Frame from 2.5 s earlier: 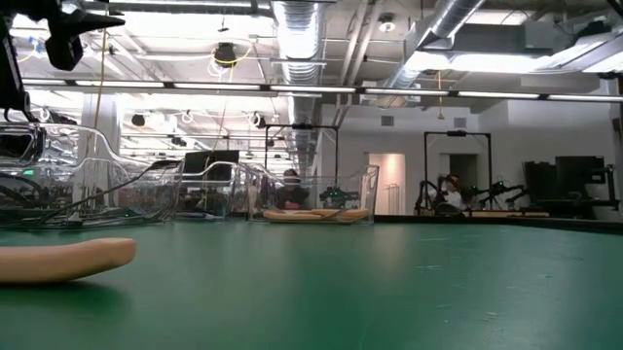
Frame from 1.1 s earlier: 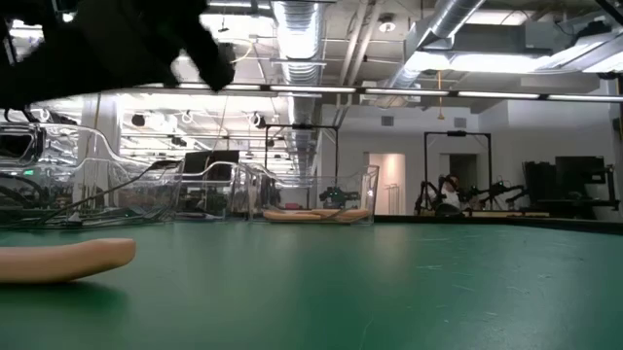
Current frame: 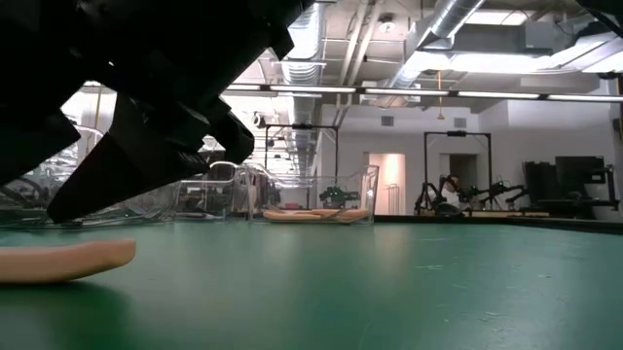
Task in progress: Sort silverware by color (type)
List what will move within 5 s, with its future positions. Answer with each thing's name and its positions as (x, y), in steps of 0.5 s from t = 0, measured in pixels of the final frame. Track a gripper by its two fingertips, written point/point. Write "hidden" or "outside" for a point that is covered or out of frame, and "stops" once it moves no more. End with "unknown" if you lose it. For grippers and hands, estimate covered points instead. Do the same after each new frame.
fork with wooden handle: (44, 262) (44, 262) (54, 257) (56, 253) (102, 176) (172, 89) (243, 37) (316, 38) (363, 36) (394, 42) (419, 83)
robot's right gripper: outside/(68, 217) outside/(74, 287) (51, 348)/(91, 333) (47, 291)/(79, 287) (119, 192)/(135, 191) (213, 89)/(217, 91) (278, 26)/(279, 28) (339, 30)/(339, 31) (375, 44)/(375, 46) (405, 29)/(405, 32) (436, 81)/(436, 83)

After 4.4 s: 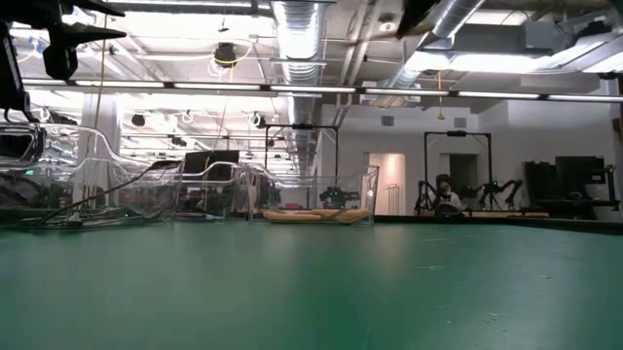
fork with wooden handle: (386, 34) (428, 74) (382, 121) (326, 121) (328, 169) (323, 183) (330, 188) (326, 198) (322, 203) (318, 206) (314, 210)
robot's right gripper: (396, 40)/(396, 42) (438, 68)/(438, 70) (392, 122)/(394, 124) (325, 121)/(326, 122) (327, 169)/(328, 169) (327, 187)/(328, 187) (335, 194)/(336, 194) (338, 197)/(338, 197) (332, 207)/(332, 207) stops

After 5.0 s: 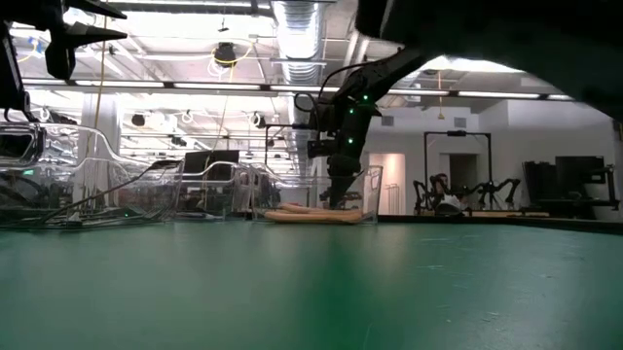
robot's left gripper: (128, 36)/(128, 21) (128, 36)/(128, 21) (128, 35)/(127, 20) (111, 21)/(109, 1) outside outside outside outside outside (102, 32)/(98, 19) (114, 68)/(114, 63)
robot's right gripper: (331, 209)/(332, 207) (320, 152)/(321, 154) (332, 40)/(331, 49) outside/(375, 6) outside outside outside outside (475, 6)/(469, 30) (480, 24)/(474, 47) (476, 34)/(471, 57)

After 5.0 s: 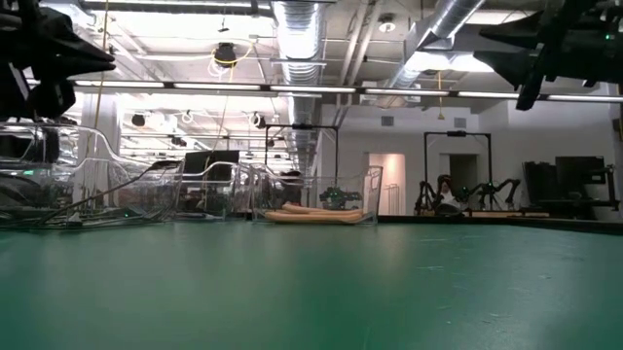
robot's left gripper: (114, 68)/(114, 63) (114, 74)/(114, 74) (114, 75)/(114, 75) (62, 107)/(62, 107) (78, 68)/(78, 68) outside outside outside outside (99, 12)/(99, 12) (107, 25)/(107, 25)
robot's right gripper: (476, 34)/(471, 57) (476, 36)/(471, 59) (470, 70)/(466, 89) (472, 79)/(467, 100) (473, 70)/(467, 87) (474, 68)/(467, 86) (477, 63)/(469, 80) (477, 67)/(468, 83) (476, 86)/(468, 99) (477, 76)/(468, 87) (478, 99)/(470, 108)

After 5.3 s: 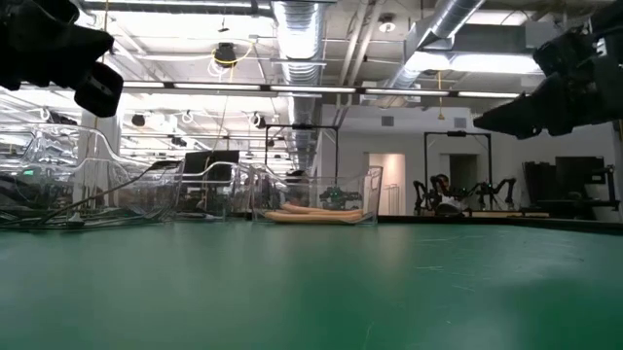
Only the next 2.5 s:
robot's right gripper: (482, 119)/(472, 125) (487, 138)/(477, 142) stops

